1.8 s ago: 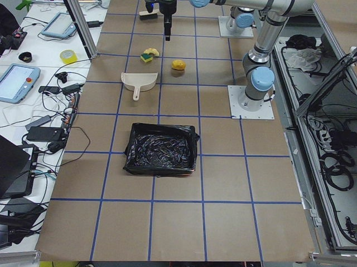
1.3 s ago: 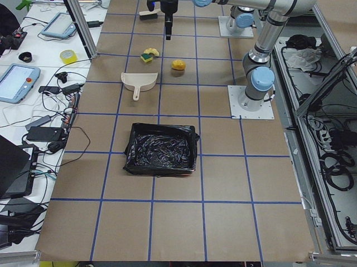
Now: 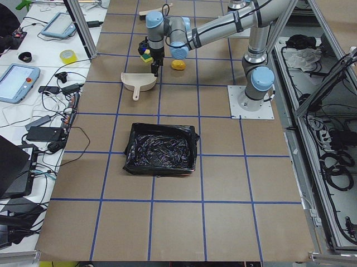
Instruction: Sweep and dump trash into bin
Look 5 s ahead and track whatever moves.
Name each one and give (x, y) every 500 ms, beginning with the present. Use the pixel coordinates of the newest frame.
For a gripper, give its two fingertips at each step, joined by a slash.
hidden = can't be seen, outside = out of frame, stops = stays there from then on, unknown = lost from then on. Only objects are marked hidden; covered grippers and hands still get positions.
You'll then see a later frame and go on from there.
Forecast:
hand brush with black bristles: (152, 13) (152, 13) (152, 13) (152, 13) (152, 13) (152, 12) (152, 12) (152, 14) (152, 23) (153, 33) (154, 42)
robot's left gripper: (157, 77)/(161, 67) (144, 85)/(156, 80) (135, 86)/(150, 86) (132, 91)/(146, 91) (132, 93)/(146, 92) (133, 94)/(145, 93) (136, 95)/(142, 94) stops
robot's right gripper: outside (169, 4)/outside (169, 11)/(167, 5) (169, 11)/(167, 7) (168, 11)/(166, 7) (167, 11)/(166, 8) (168, 10)/(167, 9) (166, 11)/(166, 10) (165, 22)/(166, 20) (169, 35)/(170, 33) (173, 43)/(174, 41)

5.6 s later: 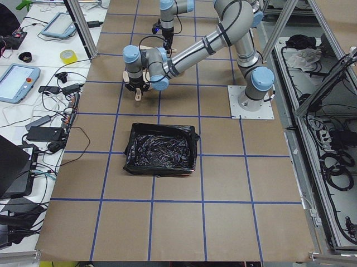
hand brush with black bristles: (155, 53) (153, 60) (152, 64) (151, 60) (149, 56) (147, 52) (144, 49) (136, 48) (135, 49) (138, 50) (141, 55)
robot's right gripper: (169, 54)/(170, 52) (163, 69)/(164, 67) (163, 76)/(164, 74) (163, 69)/(165, 67) (159, 61)/(160, 58) (158, 58)/(160, 56) (157, 57)/(159, 55) (152, 54)/(153, 52) (149, 53)/(149, 51) (152, 53)/(153, 51) (157, 58)/(158, 55)

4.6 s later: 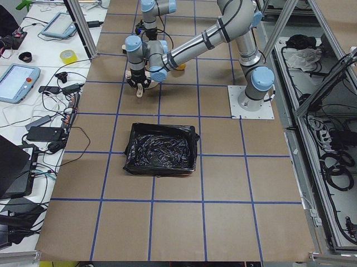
beige dustpan: (142, 80) (142, 80) (143, 80) (143, 80) (143, 80) (150, 79) (164, 79) (178, 78) (182, 78) stops
hand brush with black bristles: (138, 51) (141, 57) (144, 63) (145, 59) (145, 52) (151, 49) (164, 49) (177, 49) (183, 53) (183, 59) (181, 67)
orange-yellow potato-like lump: (178, 65) (178, 65) (178, 65) (178, 65) (178, 65) (178, 65) (178, 65) (178, 65) (178, 65) (177, 66) (173, 71)
robot's left gripper: (139, 92)/(144, 92) (139, 91)/(144, 91) (139, 91)/(144, 91) (139, 92)/(144, 92) (139, 92)/(145, 92) (140, 90)/(146, 90) (158, 87)/(163, 87) (177, 88)/(182, 89) (180, 89)/(185, 89) stops
robot's right gripper: (154, 53)/(154, 51) (158, 60)/(159, 57) (160, 71)/(161, 69) (162, 81)/(164, 79) (161, 68)/(162, 66) (164, 53)/(166, 51) (178, 48)/(179, 45) (197, 50)/(198, 48) (204, 55)/(204, 53) (202, 62)/(202, 60) (198, 75)/(199, 72)

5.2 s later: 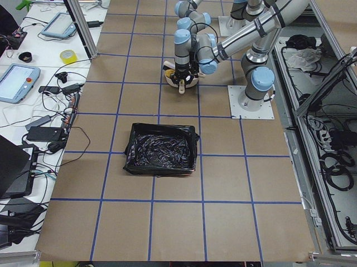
beige dustpan: (182, 79) (181, 79) (181, 78) (180, 78) (179, 75) (177, 73) (173, 73) (167, 78) (161, 84) (162, 101) (168, 126)
hand brush with black bristles: (180, 70) (181, 66) (183, 63) (185, 59) (179, 49) (172, 39) (167, 29) (162, 20) (157, 11) (154, 7) (152, 8)
yellow-green sponge: (181, 82) (181, 81) (180, 81) (180, 81) hidden hidden hidden hidden (152, 89) (156, 104) (162, 129)
crescent-shaped croissant: hidden hidden hidden hidden hidden hidden hidden hidden (157, 83) (160, 98) (166, 123)
orange-yellow potato-like lump: (172, 73) (172, 71) (173, 70) (173, 69) (171, 66) (169, 63) (164, 63) (157, 69) (149, 74) (148, 92) (152, 118)
robot's left gripper: (179, 89)/(185, 89) (178, 89)/(184, 89) (178, 89)/(183, 89) (178, 89)/(183, 89) (177, 88)/(182, 88) (177, 87)/(182, 87) (170, 82)/(175, 82) (161, 83)/(166, 83) (159, 98)/(164, 98) (165, 120)/(171, 119) (172, 149)/(179, 147)
robot's right gripper: (197, 78)/(198, 76) (198, 77)/(200, 74) (205, 69)/(207, 67) (209, 66)/(210, 64) (210, 58)/(211, 55) (198, 48)/(198, 46) (183, 31)/(184, 29) (176, 13)/(177, 11) (173, 10)/(174, 9) (169, 10)/(170, 9) (169, 11)/(169, 9)

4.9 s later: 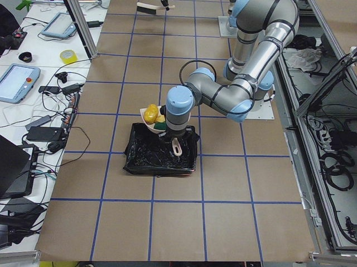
beige dustpan: (167, 122) (173, 142) (179, 158) (181, 164) (181, 163) (177, 156) (169, 141) (161, 126) (150, 115) (139, 104) (135, 94)
yellow-green sponge: (161, 126) (167, 146) (172, 161) (174, 165) (177, 161) (175, 156) (170, 152) (165, 148) stops
crescent-shaped croissant: (165, 119) (172, 140) (177, 156) (180, 160) (182, 153) (183, 151) (182, 151) stops
orange-yellow potato-like lump: (151, 114) (157, 135) (161, 150) (161, 150) (160, 140) (160, 136) (162, 136) stops
robot's left gripper: (171, 143)/(178, 142) (179, 166)/(187, 163) (186, 178)/(194, 176) (186, 183)/(194, 180) (184, 178)/(192, 175) (167, 159)/(175, 157) (152, 129)/(161, 127) (151, 123)/(160, 122) (130, 112)/(139, 113) (119, 107)/(126, 109) (127, 106)/(132, 107)
robot's right gripper: (168, 11)/(169, 9) (170, 10)/(170, 8) (167, 12)/(167, 10) (166, 12)/(167, 11) (167, 13)/(167, 11) (167, 13)/(167, 12) (169, 14)/(169, 13) (169, 16)/(169, 14) (168, 14)/(169, 9) (168, 5)/outside outside

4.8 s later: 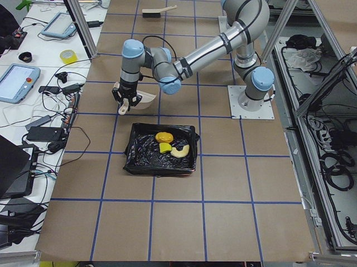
beige dustpan: (133, 98) (136, 90) (138, 84) stops
robot's left gripper: (122, 108)/(128, 110) (130, 99)/(136, 99) (133, 98)/(139, 98) (134, 97)/(140, 97) (128, 88)/(142, 88) (137, 65)/(152, 62) (154, 52)/(168, 46) (162, 52)/(172, 42) (164, 59)/(169, 47) (168, 53)/(166, 41) (170, 43)/(168, 32)

